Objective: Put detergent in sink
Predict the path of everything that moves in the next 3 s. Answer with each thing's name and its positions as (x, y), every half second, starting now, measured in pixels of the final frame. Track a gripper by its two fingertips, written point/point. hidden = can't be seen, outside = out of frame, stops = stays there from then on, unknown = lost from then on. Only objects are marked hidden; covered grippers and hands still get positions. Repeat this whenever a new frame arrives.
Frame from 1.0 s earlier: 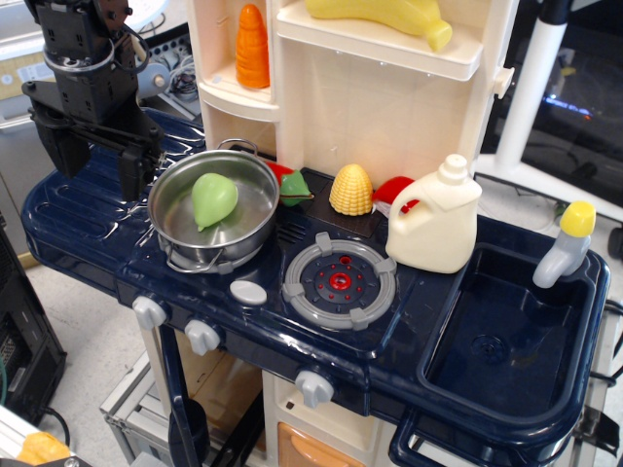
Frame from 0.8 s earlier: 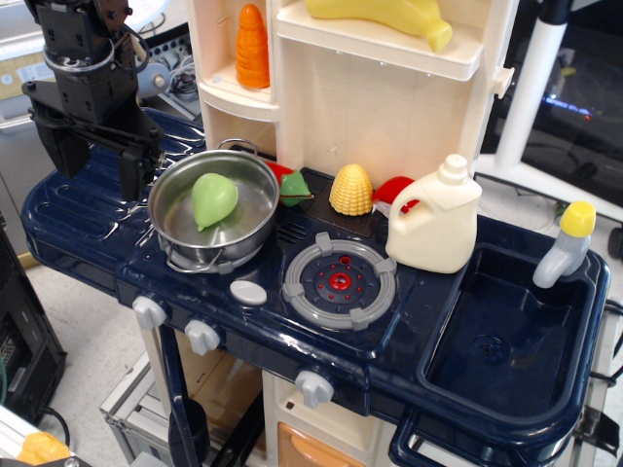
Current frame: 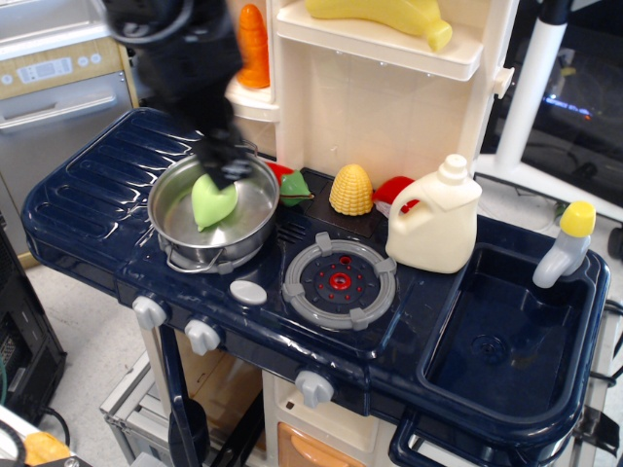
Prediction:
cream detergent jug: (435, 220) (435, 220) (435, 220) (438, 223) (460, 240) (502, 278) (521, 308)
black robot gripper: (223, 188)/(232, 156) (362, 210)/(374, 175) (421, 219)/(431, 183) (437, 234)/(448, 197) (473, 255)/(478, 218) (521, 289)/(513, 252) (546, 320)/(523, 282)

